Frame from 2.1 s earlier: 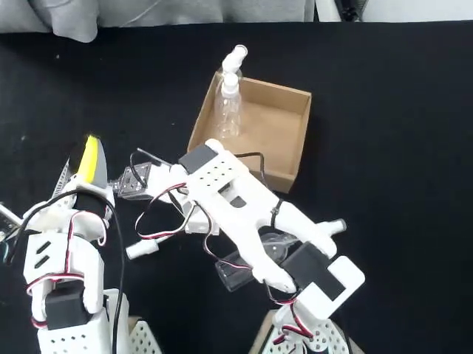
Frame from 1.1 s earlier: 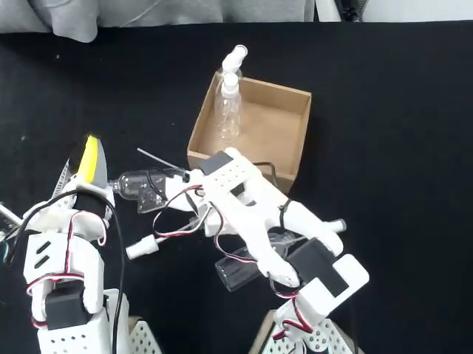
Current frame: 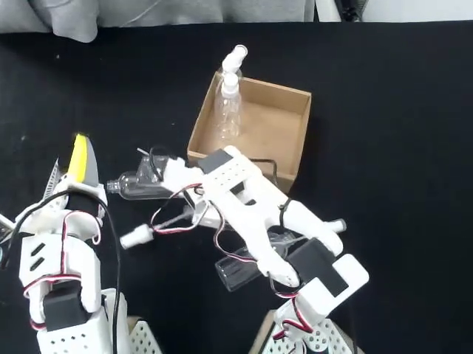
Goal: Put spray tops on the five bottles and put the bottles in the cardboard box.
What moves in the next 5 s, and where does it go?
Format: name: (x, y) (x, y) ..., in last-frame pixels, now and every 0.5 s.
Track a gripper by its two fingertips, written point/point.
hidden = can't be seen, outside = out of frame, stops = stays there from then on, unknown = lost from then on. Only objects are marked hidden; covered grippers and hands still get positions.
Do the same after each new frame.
white spray top with tube: (145, 232) (142, 215) (139, 199) (133, 189) (126, 192) (122, 201) (123, 212) (122, 210) (121, 208) stops
clear plastic bottle: (221, 204) (221, 200) (222, 196) (219, 198) (210, 205) (204, 211) (206, 214) (205, 213) stops
left gripper: (81, 134)/(58, 157) (75, 135)/(52, 160) (68, 137)/(45, 162) (68, 139)/(45, 164) (80, 151)/(56, 177) (93, 170)/(70, 196) (101, 178)/(80, 206) (101, 183)/(84, 210) (102, 187)/(87, 214) (103, 191)/(92, 218) (107, 195)/(99, 219)
right gripper: (214, 219)/(214, 192) (210, 213)/(216, 187) (206, 207)/(217, 181) (200, 208)/(215, 183) (192, 215)/(207, 190) (187, 220)/(202, 195) stops

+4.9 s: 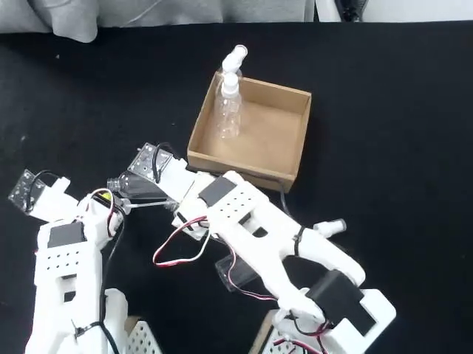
white spray top with tube: (122, 206) (117, 202) (117, 203) (117, 203) (117, 202) (117, 202) (118, 203) (118, 204) (88, 215) (78, 215) (78, 223)
left gripper: (108, 194)/(99, 220) (105, 198)/(100, 218) (84, 205)/(79, 224) (85, 199)/(80, 222) (92, 190)/(86, 219) (99, 185)/(93, 216) (107, 185)/(99, 213) (115, 186)/(105, 209) (87, 204)/(79, 218) (78, 196)/(68, 220) (75, 186)/(64, 226)

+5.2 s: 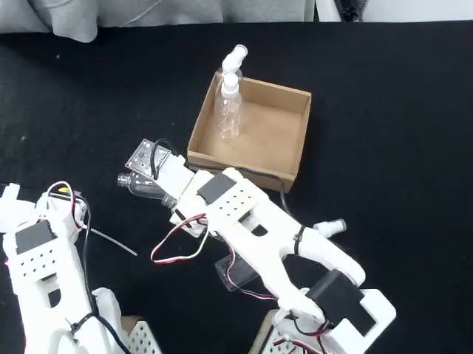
white spray top with tube: (76, 225) (76, 225) (76, 225) (76, 223) (77, 221) (75, 220) (69, 219) (64, 218) (62, 218) (60, 215) (51, 206)
clear plastic bottle: (200, 210) (200, 210) (200, 210) (200, 210) (200, 210) (199, 210) (197, 208) (194, 207) (192, 205) stops
left gripper: (68, 189)/(61, 229) (65, 201)/(59, 233) (71, 206)/(64, 236) (71, 208)/(65, 232) (72, 210)/(66, 227) (69, 211)/(64, 225) (62, 210)/(57, 224) (55, 210)/(51, 223) (52, 209)/(48, 222) (47, 201)/(44, 218) (37, 188)/(36, 207)
right gripper: (186, 220)/(200, 195) (186, 220)/(200, 195) (186, 220)/(200, 195) (186, 220)/(200, 195) (186, 220)/(200, 195) (183, 218)/(200, 194) (178, 213)/(198, 191) (173, 208)/(196, 188) (169, 204)/(195, 183) stops

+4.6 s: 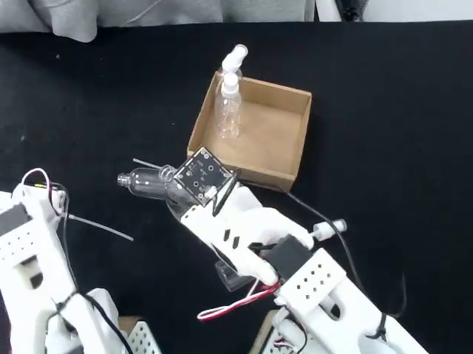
white spray top with tube: (59, 215) (49, 204) (39, 191) (28, 173) (18, 152) (24, 136) (30, 130) (53, 128) (69, 128) (81, 129) (92, 130)
clear plastic bottle: (192, 202) (192, 202) (192, 202) (192, 202) (193, 200) (197, 193) stops
left gripper: (46, 199)/(44, 217) (35, 185)/(35, 204) (25, 170)/(26, 190) (12, 152)/(14, 172) (3, 130)/(5, 148) (13, 113)/(13, 131) (18, 108)/(19, 125) (44, 107)/(42, 124) (62, 107)/(59, 124) (75, 108)/(71, 124) (88, 109)/(82, 125)
right gripper: (167, 201)/(194, 180) (167, 201)/(194, 180) (167, 201)/(194, 180) (167, 201)/(194, 180) (168, 199)/(195, 178) (173, 191)/(200, 171) stops

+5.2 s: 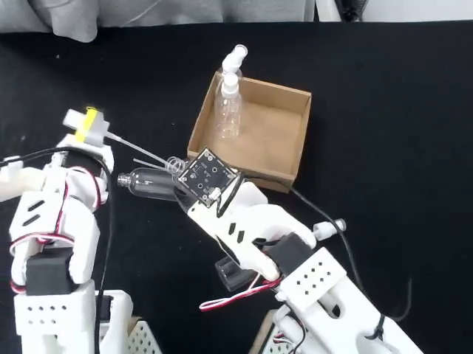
white spray top with tube: (96, 131) (97, 131) (120, 136) (134, 140) (140, 142) (144, 143) (151, 146) (154, 146) (160, 149) (170, 155) (172, 157)
clear plastic bottle: (199, 193) (199, 193) (199, 193) (199, 193) (199, 193) (200, 192) (201, 191) (201, 191) (204, 189) (208, 184) (210, 183)
left gripper: (93, 109)/(87, 125) (94, 109)/(88, 125) (121, 115)/(114, 130) (135, 120)/(128, 135) (142, 122)/(134, 136) (147, 124)/(138, 138) (156, 127)/(146, 141) (162, 126)/(146, 144) (167, 121)/(141, 146) (167, 116)/(134, 147) (171, 119)/(135, 150)

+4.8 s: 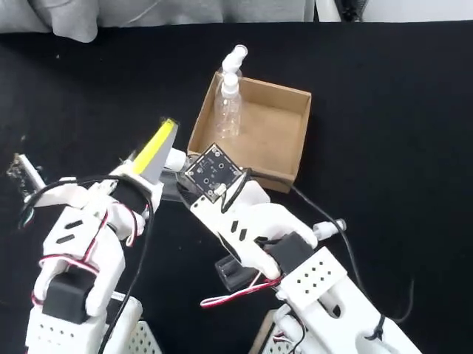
white spray top with tube: (172, 158) (171, 156) (169, 155) (169, 153) (182, 141) (185, 139) (181, 145) (178, 153) (184, 157) (194, 169) (191, 170)
clear plastic bottle: (210, 183) (210, 182) (209, 180) (209, 179) (213, 174) (213, 170) (209, 171) (204, 176) stops
left gripper: (171, 119)/(136, 150) (170, 119)/(135, 149) (155, 114)/(122, 148) (128, 108)/(101, 148) (125, 110)/(99, 150) (127, 114)/(101, 153) (140, 119)/(111, 154) (162, 126)/(127, 153) (171, 131)/(134, 150) (180, 134)/(141, 150) (151, 124)/(116, 148)
right gripper: (177, 184)/(205, 161) (176, 182)/(205, 160) (175, 180)/(204, 157) (174, 177)/(205, 154) (183, 169)/(215, 146) (183, 167)/(216, 142) (179, 171)/(211, 144) (174, 176)/(204, 149) stops

